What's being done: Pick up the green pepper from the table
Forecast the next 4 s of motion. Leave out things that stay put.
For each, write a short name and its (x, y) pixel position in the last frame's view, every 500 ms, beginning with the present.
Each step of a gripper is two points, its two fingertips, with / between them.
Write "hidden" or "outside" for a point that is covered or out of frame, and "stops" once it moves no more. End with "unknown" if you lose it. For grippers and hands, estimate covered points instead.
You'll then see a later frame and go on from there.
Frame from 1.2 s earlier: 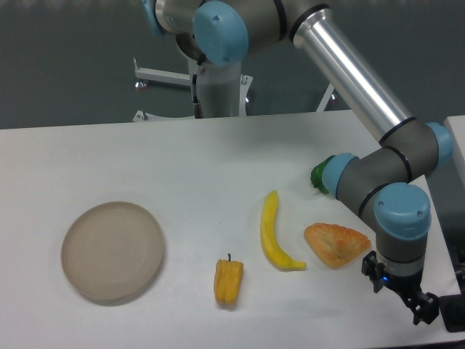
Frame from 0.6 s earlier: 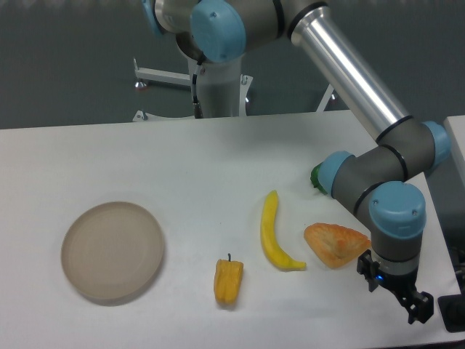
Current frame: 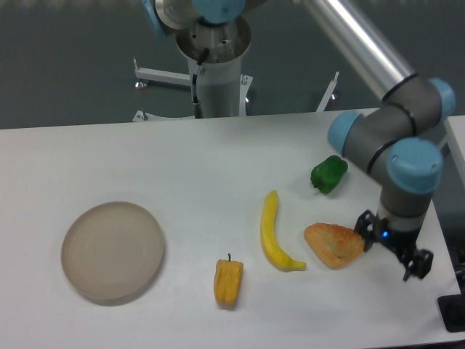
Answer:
green pepper: (329, 174) (329, 174) (329, 174) (329, 174) (329, 174) (329, 174) (332, 176) (336, 183) (333, 197)
gripper: (404, 277)/(368, 250) (417, 215)/(379, 193) (394, 177)/(360, 158) (365, 171)/(334, 152) (351, 170)/(321, 150) (349, 174)/(319, 154) (342, 172)/(332, 166) (350, 179)/(340, 173) (342, 199)/(332, 193)

